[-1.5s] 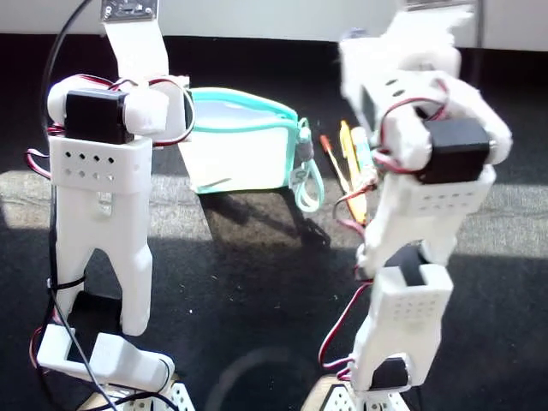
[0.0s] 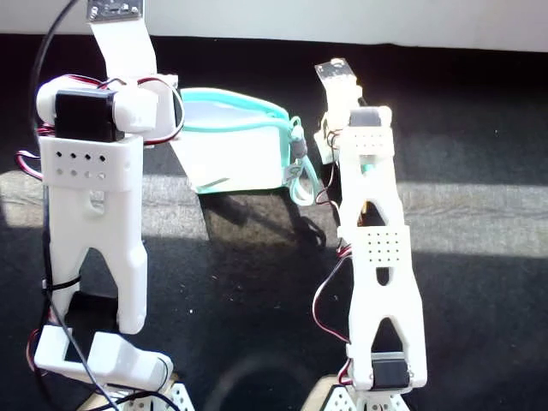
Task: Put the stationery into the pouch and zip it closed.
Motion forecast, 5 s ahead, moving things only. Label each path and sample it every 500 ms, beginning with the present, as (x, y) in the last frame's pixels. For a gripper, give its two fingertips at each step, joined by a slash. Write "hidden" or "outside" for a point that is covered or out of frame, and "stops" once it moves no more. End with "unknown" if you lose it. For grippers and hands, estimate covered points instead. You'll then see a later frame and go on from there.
dark pen with red cap: hidden hidden (363, 216) (355, 266) (348, 307) (342, 302) (350, 305) (333, 197) (316, 88) (296, 93) (275, 126)
right gripper: (330, 160)/(344, 157) (338, 169)/(350, 166) (346, 177)/(355, 175) (338, 230)/(346, 227) (331, 275)/(338, 271) (324, 272)/(330, 269) (330, 272)/(337, 269) (324, 156)/(339, 154) (318, 40)/(341, 39) (292, 37)/(317, 37) (260, 62)/(287, 63)

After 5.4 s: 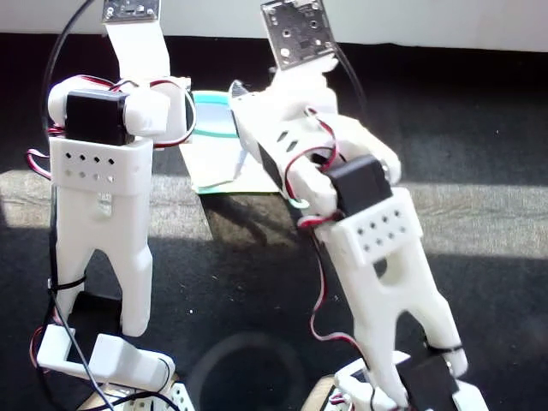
mesh pouch with mint trim: (238, 142) (239, 142) (234, 143) (205, 146) (204, 150) (197, 146) (200, 146) stops
dark pen with red cap: (259, 152) (259, 153) (253, 155) hidden (218, 153) (208, 147) (212, 148) (218, 151) stops
yellow pen: hidden (355, 168) (355, 168) (355, 168) (355, 168) (355, 168) hidden hidden (358, 189) (349, 178) (342, 123)
white and green glue stick: hidden (366, 157) (366, 157) (366, 157) (366, 157) (366, 157) hidden (371, 159) (371, 183) (374, 193) (374, 195)
left gripper: (170, 124)/(178, 122) (170, 123)/(177, 122) (163, 125)/(170, 123) (134, 137)/(142, 135) (122, 134)/(129, 131) (110, 131)/(117, 128) (114, 131)/(122, 128) (122, 132)/(129, 129) stops
right gripper: (235, 82)/(263, 84) (403, 21)/(444, 21) (388, 119)/(417, 120) (379, 141)/(405, 142) (379, 142)/(405, 143) (355, 141)/(382, 140) (341, 140)/(366, 138) (342, 153)/(366, 149) (346, 170)/(359, 168) (343, 161)/(351, 159) (335, 84)/(346, 82)

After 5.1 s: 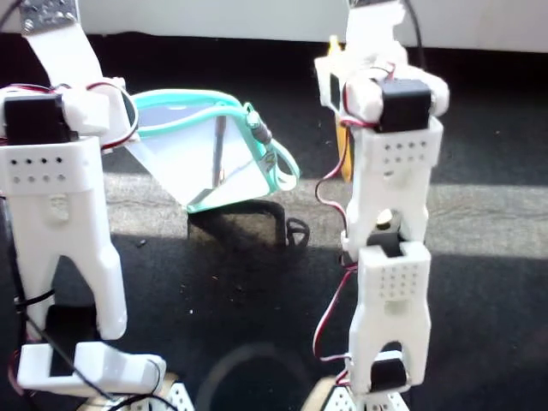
mesh pouch with mint trim: (204, 147) (222, 154) (227, 155) (227, 153) (228, 149) (227, 149) (227, 148) (228, 148) (254, 185) (259, 196) (240, 176)
dark pen with red cap: (218, 151) (243, 163) (248, 165) (248, 164) (249, 161) (249, 161) (249, 160) (250, 160) hidden hidden hidden
yellow pen: (341, 110) (279, 70) (241, 57) (233, 53) (223, 69) (216, 107) (209, 146) (206, 162) hidden hidden hidden
left gripper: (122, 132)/(129, 129) (154, 132)/(161, 130) (161, 132)/(169, 130) (162, 129)/(170, 128) (165, 122)/(173, 121) (164, 122)/(172, 120) (163, 121)/(171, 119) (164, 121)/(172, 119) (206, 147)/(214, 149) (218, 158)/(226, 160) (190, 146)/(198, 148)
right gripper: (333, 66)/(345, 63) (256, 11)/(280, 11) (212, 0)/(234, 0) (201, 0)/(223, 0) (200, 45)/(218, 39) (218, 47)/(247, 38) (237, 50)/(276, 37) (319, 42)/(357, 38) (405, 65)/(438, 69) (438, 81)/(469, 87) (443, 78)/(474, 84)

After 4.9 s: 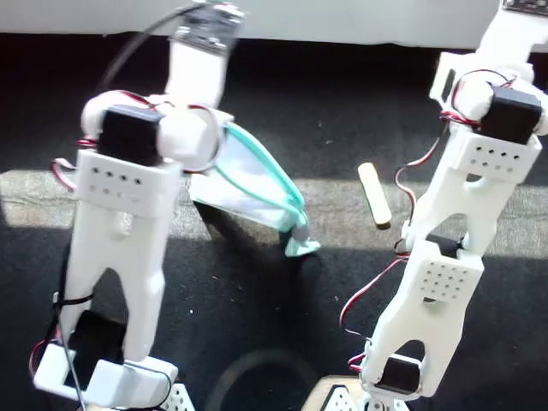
mesh pouch with mint trim: (244, 178) (225, 165) (210, 158) (207, 157) (207, 158) (207, 158) (210, 159) (223, 158) (227, 151) (227, 140) (232, 137)
dark pen with red cap: hidden (241, 180) (228, 172) (224, 170) (224, 170) (224, 170) (228, 173) (242, 174) (247, 168) (247, 157) (251, 152)
white and green glue stick: (374, 195) (374, 195) (374, 195) (374, 195) hidden hidden (316, 71) (253, 60) (228, 69) (216, 74) (228, 80)
left gripper: (198, 147)/(205, 149) (161, 142)/(168, 142) (131, 140)/(138, 139) (124, 141)/(132, 140) (124, 141)/(132, 140) (124, 142)/(132, 141) (130, 143)/(137, 142) (155, 138)/(163, 137) (164, 129)/(171, 128) (164, 112)/(171, 111) (170, 101)/(178, 100)
right gripper: (449, 77)/(479, 84) (422, 83)/(453, 87) (379, 142)/(408, 143) (360, 179)/(388, 174) (359, 186)/(380, 179) (347, 131)/(367, 126) (294, 51)/(328, 44) (221, 42)/(259, 30) (197, 52)/(231, 42) (186, 59)/(215, 50) (203, 65)/(233, 54)

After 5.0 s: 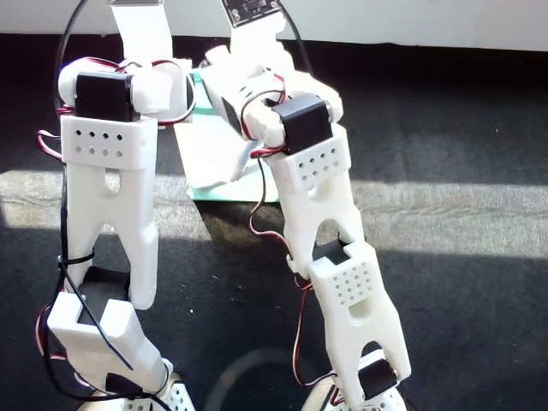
mesh pouch with mint trim: (232, 137) (230, 137) (227, 138) (225, 137) (223, 135) (221, 131) (221, 125) (222, 125) (222, 128) (222, 130) (225, 131)
dark pen with red cap: (251, 152) (249, 151) (247, 152) (245, 150) (242, 148) (239, 144) (241, 137) hidden hidden (246, 140) (248, 144)
white and green glue stick: (228, 80) hidden (219, 164) (216, 164) (213, 163) stops
left gripper: (170, 101)/(178, 100) (165, 103)/(173, 102) (164, 103)/(171, 102) (160, 101)/(168, 100) (156, 99)/(164, 97) (152, 95)/(160, 93) (149, 97)/(157, 95) (151, 97)/(158, 95) (152, 98)/(159, 96) (152, 98)/(160, 97) (158, 99)/(166, 98)
right gripper: (203, 65)/(233, 54) (248, 53)/(283, 45) (281, 101)/(310, 92) (338, 91)/(367, 88) (338, 108)/(366, 104) (254, 163)/(277, 152) (249, 173)/(270, 161) (241, 176)/(261, 161) (275, 159)/(297, 149) (309, 143)/(332, 136) (289, 149)/(311, 139)

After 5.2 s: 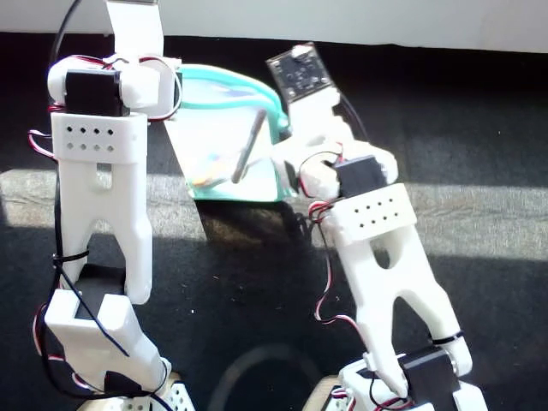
dark pen with red cap: (248, 146) (250, 148) (250, 155) (250, 157) (251, 155) (251, 152) (252, 151) (251, 153) (251, 155) (252, 158) (252, 159)
right gripper: (281, 151)/(302, 140) (282, 149)/(297, 138) (282, 161)/(290, 154) (275, 164)/(283, 158) (267, 156)/(274, 151) (258, 148)/(266, 143) (251, 143)/(259, 138) (260, 137)/(268, 134) (260, 143)/(272, 138) (269, 146)/(288, 138) (283, 142)/(304, 134)

